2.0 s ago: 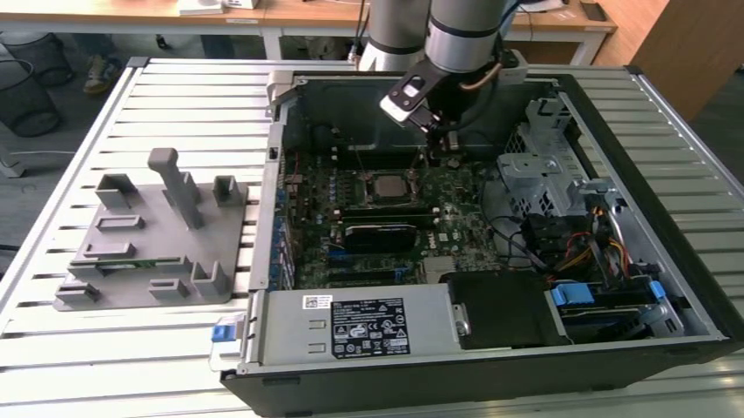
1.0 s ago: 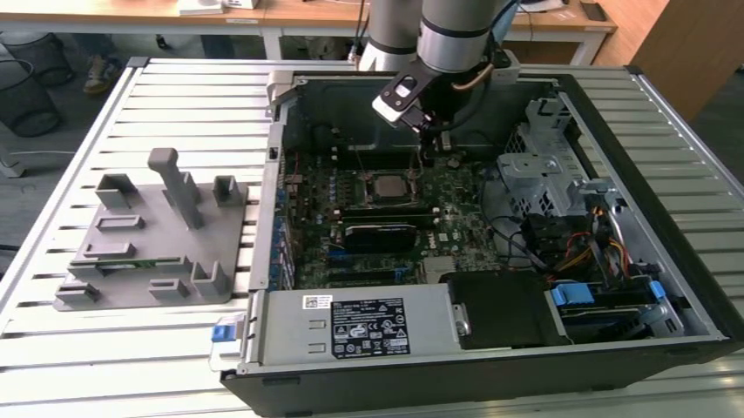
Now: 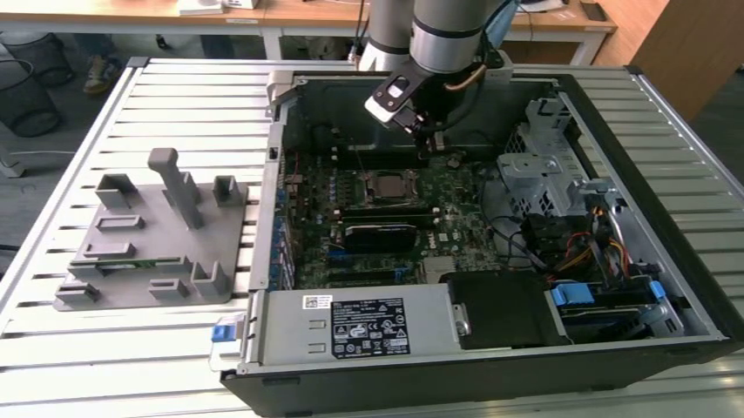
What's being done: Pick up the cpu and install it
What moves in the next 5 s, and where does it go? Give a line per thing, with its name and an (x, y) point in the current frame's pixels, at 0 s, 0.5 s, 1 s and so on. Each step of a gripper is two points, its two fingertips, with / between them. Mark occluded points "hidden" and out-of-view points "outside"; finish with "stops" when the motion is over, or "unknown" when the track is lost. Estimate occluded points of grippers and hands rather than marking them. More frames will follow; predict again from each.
gripper: (420, 170)/(420, 170) (412, 171)/(412, 171) (402, 172)/(402, 172) (395, 175)/(394, 175) (390, 177)/(390, 177) (387, 179)/(387, 178) (384, 180)/(384, 180) (382, 182)/(382, 182) (380, 184)/(380, 183) stops

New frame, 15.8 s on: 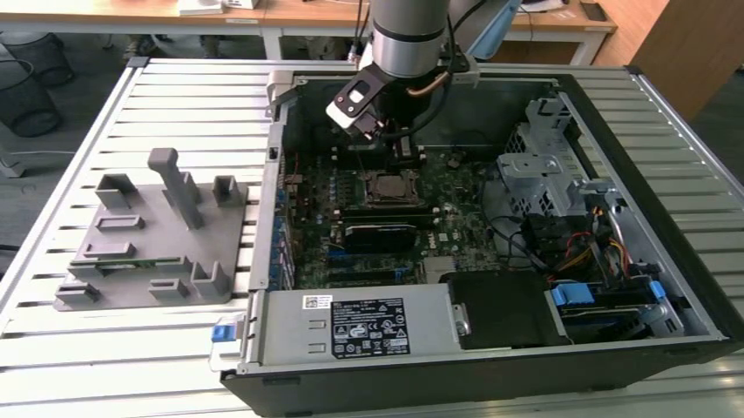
gripper: (392, 176)/(392, 175) (392, 174)/(392, 174) (393, 172)/(393, 172) (393, 170)/(393, 169) (393, 167)/(393, 167) (394, 165)/(393, 165) (394, 164)/(394, 164) stops

